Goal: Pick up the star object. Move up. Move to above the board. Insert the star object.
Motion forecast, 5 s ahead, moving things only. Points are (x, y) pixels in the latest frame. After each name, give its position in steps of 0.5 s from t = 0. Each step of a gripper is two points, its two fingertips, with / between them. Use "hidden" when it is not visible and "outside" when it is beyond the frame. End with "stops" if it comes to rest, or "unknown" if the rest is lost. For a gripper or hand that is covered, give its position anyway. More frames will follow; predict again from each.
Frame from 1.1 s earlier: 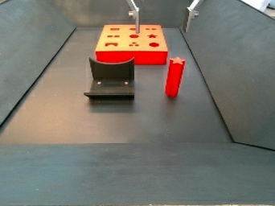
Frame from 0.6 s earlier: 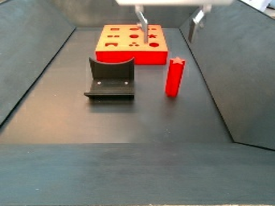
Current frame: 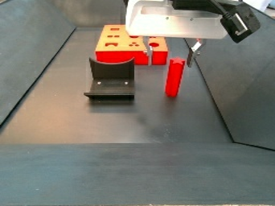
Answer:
red star-shaped peg: (174, 77) (168, 78) (168, 77) (168, 76) (169, 61) (166, 38) (162, 22) (159, 7) hidden hidden hidden
gripper: (152, 63)/(186, 64) (159, 69)/(179, 70) (162, 68)/(176, 69) (161, 67)/(176, 68) (162, 51)/(178, 52) (158, 27)/(176, 27) outside outside outside outside outside

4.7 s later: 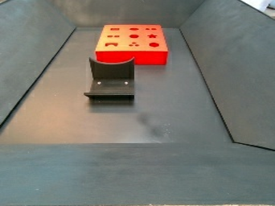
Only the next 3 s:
red star-shaped peg: hidden hidden hidden (152, 4) (152, 8) (153, 21) (152, 29)
gripper: outside outside outside outside outside (146, 11)/(157, 11) (146, 22)/(157, 21)

